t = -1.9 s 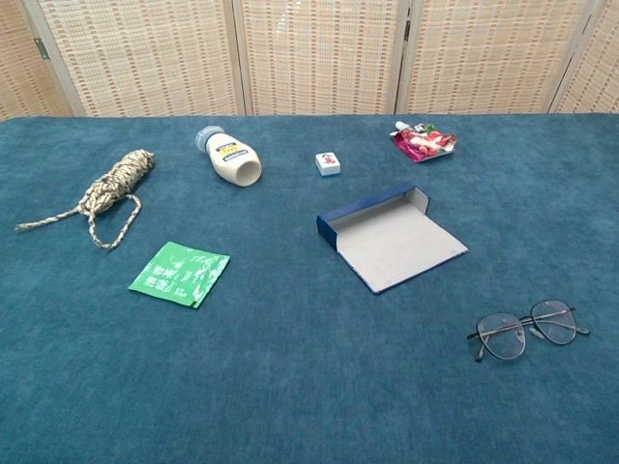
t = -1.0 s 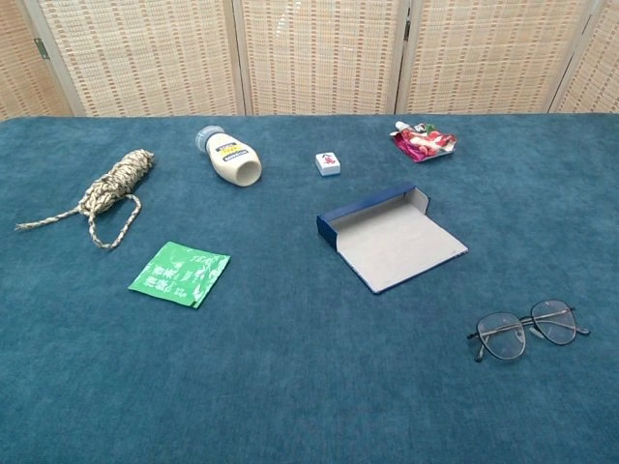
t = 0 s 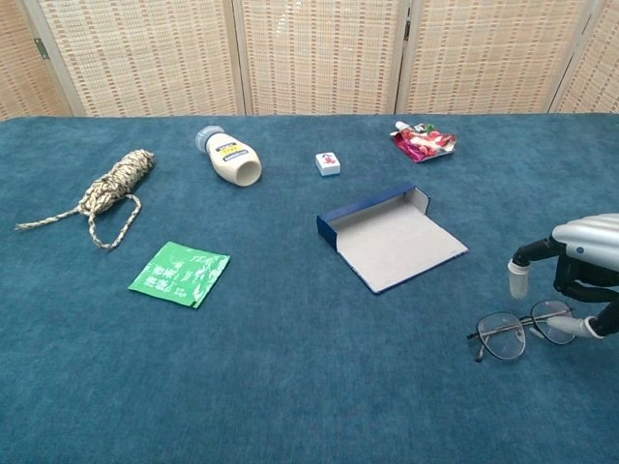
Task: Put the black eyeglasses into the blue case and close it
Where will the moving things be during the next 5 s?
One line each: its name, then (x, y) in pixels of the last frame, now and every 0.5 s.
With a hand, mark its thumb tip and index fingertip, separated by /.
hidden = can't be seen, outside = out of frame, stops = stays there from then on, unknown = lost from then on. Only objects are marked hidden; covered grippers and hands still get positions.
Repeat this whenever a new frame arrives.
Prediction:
black eyeglasses: (528, 331) (528, 331) (524, 323) (503, 289) (436, 238) (386, 224) (377, 223) (377, 223) (371, 219) stops
five-fingered robot hand: (549, 321)/(518, 295) (536, 326)/(516, 310) (524, 321)/(513, 311) (504, 285)/(500, 279) (437, 234)/(433, 226) (387, 222)/(373, 209) (384, 224)/(341, 166) (388, 230)/(338, 163) (374, 223)/(328, 159) (415, 225)/(370, 164) (460, 246)/(421, 195)

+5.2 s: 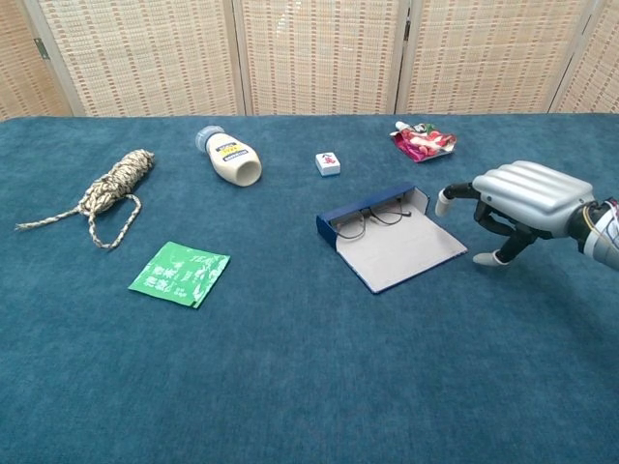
black eyeglasses: (369, 218) (369, 218) (369, 218) (359, 215) (357, 215) (362, 219) (390, 239) (407, 248) hidden hidden hidden
blue glasses case: (390, 237) (390, 237) (389, 237) (376, 226) (364, 221) (369, 226) (397, 239) (409, 248) (401, 251) stops
five-fingered robot hand: (476, 259)/(439, 214) (463, 259)/(428, 219) (457, 259)/(422, 222) (442, 240)/(417, 215) (407, 227)/(395, 213) (409, 231)/(404, 224) (441, 230)/(436, 224) (437, 225)/(432, 218) (413, 225)/(398, 211) (407, 223)/(374, 191) (413, 220)/(369, 176)

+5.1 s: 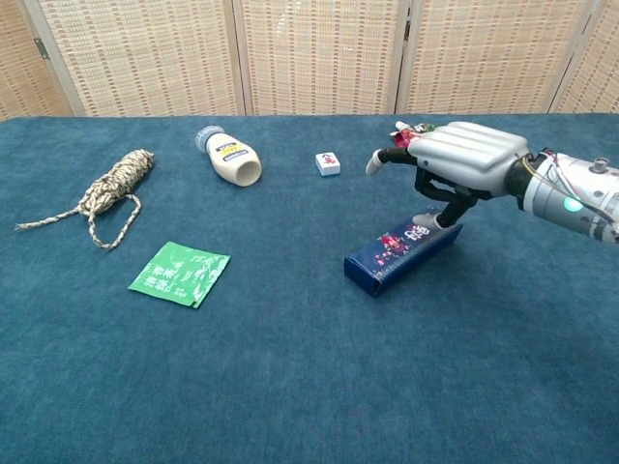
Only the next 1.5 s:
blue glasses case: (402, 251) (402, 251) (390, 241) (390, 239)
five-fingered robot hand: (415, 219)/(369, 173) (427, 257)/(381, 228) (414, 247)/(376, 220) (460, 207)/(413, 144)

